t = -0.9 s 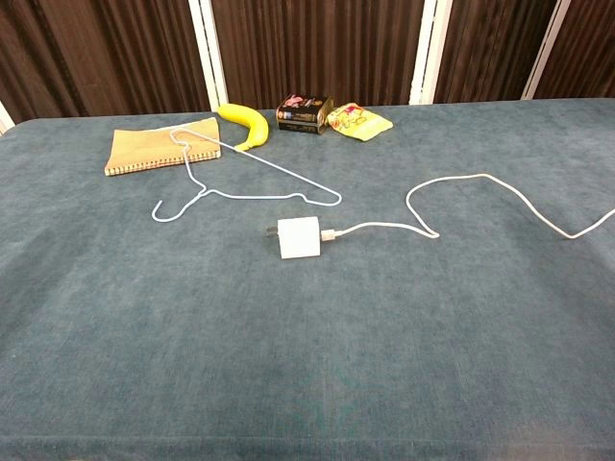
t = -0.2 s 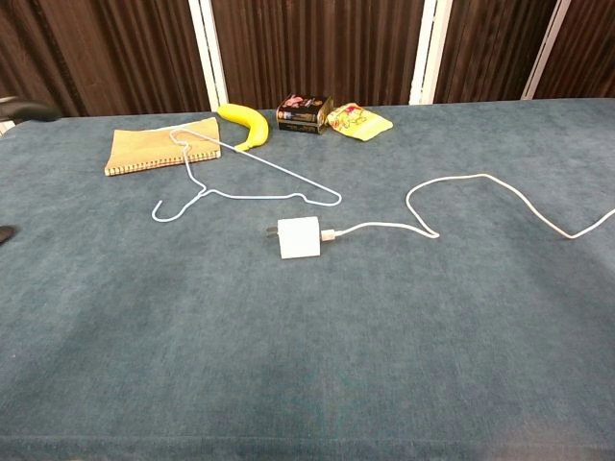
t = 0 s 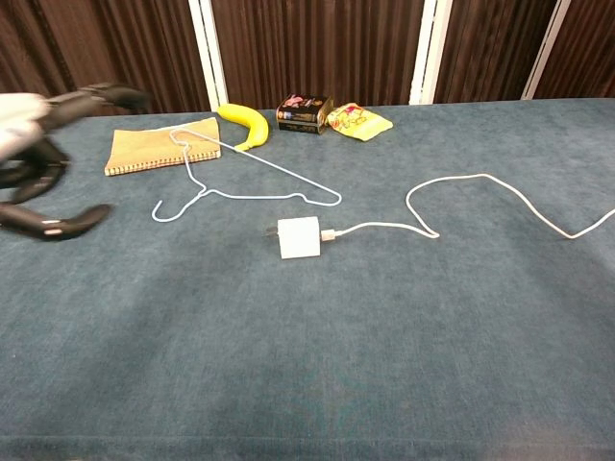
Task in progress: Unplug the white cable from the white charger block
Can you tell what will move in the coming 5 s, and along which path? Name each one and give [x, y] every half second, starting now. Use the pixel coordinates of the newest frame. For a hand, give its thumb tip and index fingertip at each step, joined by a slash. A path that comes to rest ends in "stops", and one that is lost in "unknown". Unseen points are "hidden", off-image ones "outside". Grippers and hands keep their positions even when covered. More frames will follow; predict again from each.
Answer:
white charger block: [299, 237] [299, 237] [299, 237] [299, 237] [299, 237] [301, 236] [312, 235] [268, 197] [247, 178] [245, 176] [241, 173]
white USB cable: [458, 206] [458, 206] [458, 206] [458, 206] [458, 206] [459, 206] [466, 216] [445, 203] [431, 195] [428, 195] [424, 195]
left robot hand: [111, 207]/[149, 104] [250, 232]/[278, 151] [283, 251]/[307, 184] [293, 258]/[310, 211] [298, 255]/[308, 218] [303, 248]/[305, 216] [314, 248]/[318, 210] [270, 209]/[274, 169] [249, 190]/[253, 150] [247, 188]/[251, 148] [243, 184]/[246, 146]
right robot hand: outside outside outside outside outside outside outside [418, 148]/[413, 110] [341, 162]/[342, 136] [292, 170]/[295, 149] [276, 170]/[278, 156]

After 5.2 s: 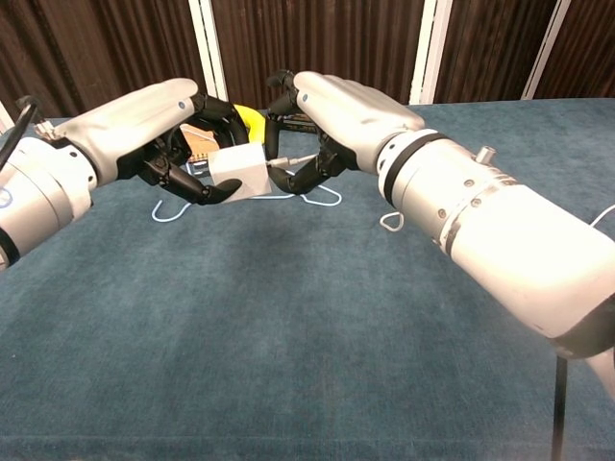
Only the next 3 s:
white charger block: [239, 172] [237, 163] [234, 159] [197, 194] [207, 228] [217, 224] [219, 222]
white USB cable: [423, 195] [422, 190] [440, 191] [478, 219] [480, 228] stops
left robot hand: [241, 182]/[244, 145] [239, 174]/[241, 135] [236, 170]/[238, 133] [199, 204]/[203, 173] [204, 232]/[220, 202] [172, 196]/[195, 128] outside
right robot hand: [269, 170]/[271, 158] [271, 158]/[272, 147] [307, 135]/[311, 126] [414, 168]/[417, 160] [433, 206]/[425, 186] [481, 209]/[460, 127] outside

